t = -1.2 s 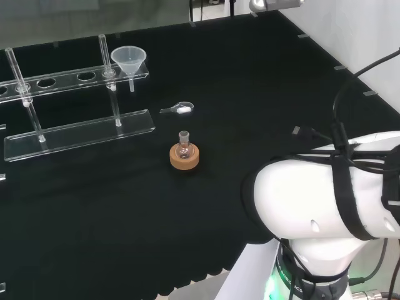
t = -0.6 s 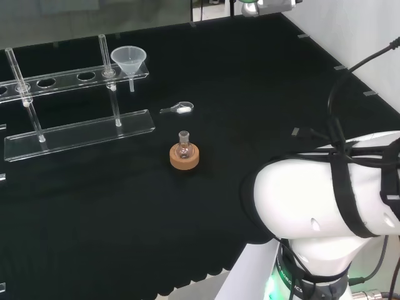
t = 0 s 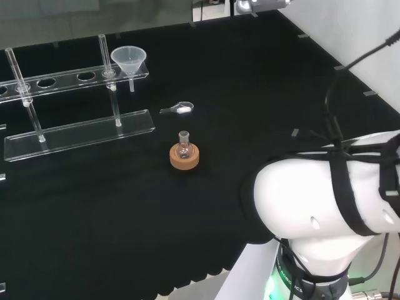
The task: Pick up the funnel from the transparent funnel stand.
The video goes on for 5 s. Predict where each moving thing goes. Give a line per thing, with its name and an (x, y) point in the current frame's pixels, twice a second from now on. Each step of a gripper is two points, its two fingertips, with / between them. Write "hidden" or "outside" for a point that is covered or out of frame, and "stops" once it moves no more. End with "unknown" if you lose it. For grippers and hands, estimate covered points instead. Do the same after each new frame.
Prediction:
robot gripper: outside outside outside (123, 27)/(130, 15) (110, 44)/(117, 30) (105, 59)/(111, 42) (110, 65)/(115, 47) (115, 71)/(119, 52) (121, 66)/(126, 50) (126, 76)/(129, 57) (124, 73)/(128, 55)

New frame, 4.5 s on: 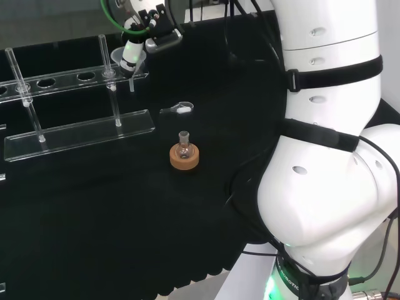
translucent plastic funnel: (129, 64) (129, 64) (129, 64) (129, 64) (129, 64) (129, 64) (129, 64) (129, 64) (129, 63) (130, 55) (126, 31)
robot gripper: (126, 76)/(129, 57) (124, 73)/(128, 55) (121, 71)/(126, 53) (123, 70)/(127, 53) (124, 68)/(128, 52) (123, 68)/(126, 52) (121, 70)/(125, 53) (120, 73)/(124, 56) (122, 74)/(125, 60) (123, 68)/(127, 56) (118, 48)/(122, 35)

